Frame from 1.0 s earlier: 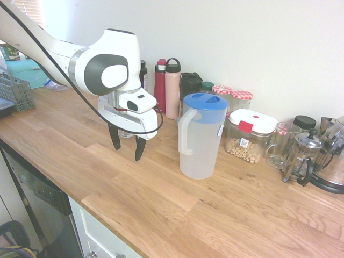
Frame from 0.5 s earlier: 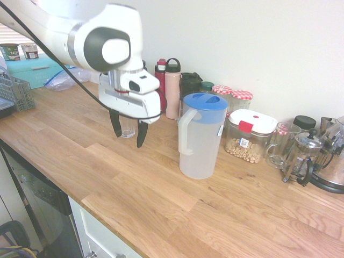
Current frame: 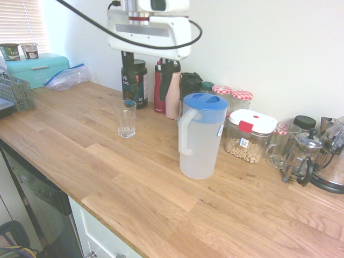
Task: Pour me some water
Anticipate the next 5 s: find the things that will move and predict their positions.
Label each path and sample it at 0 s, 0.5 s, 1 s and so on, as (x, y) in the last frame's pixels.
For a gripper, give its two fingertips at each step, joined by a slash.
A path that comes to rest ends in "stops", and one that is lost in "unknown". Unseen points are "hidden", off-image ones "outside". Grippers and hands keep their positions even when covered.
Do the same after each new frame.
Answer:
translucent pitcher with blue lid: (202, 135) (202, 135) (202, 135) (202, 135) (202, 135) (201, 135) (193, 125) (166, 110) (145, 106) (139, 111) (139, 117)
gripper: (162, 97)/(136, 89) (195, 114)/(168, 104) (199, 137)/(174, 127) (197, 136)/(176, 128) (192, 134)/(180, 130) (189, 134)/(185, 133) (188, 127)/(184, 126) (155, 100)/(151, 100) (134, 90)/(130, 90) (139, 97)/(135, 97) (136, 95)/(133, 96)

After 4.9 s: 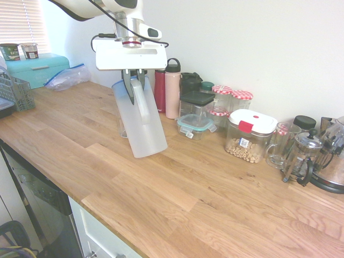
translucent pitcher with blue lid: (140, 117) (138, 117) (141, 115) (142, 114) (141, 107) (132, 92) (155, 102) (192, 127) (209, 138) (205, 143) (205, 147)
gripper: (137, 99)/(134, 99) (134, 96)/(131, 97) (137, 95)/(134, 96) (138, 92)/(134, 93) (138, 91)/(135, 92) (129, 72)/(125, 72) (148, 90)/(144, 89) (181, 121)/(177, 120) (193, 129)/(189, 127) (187, 132)/(184, 130) (187, 136)/(183, 134)

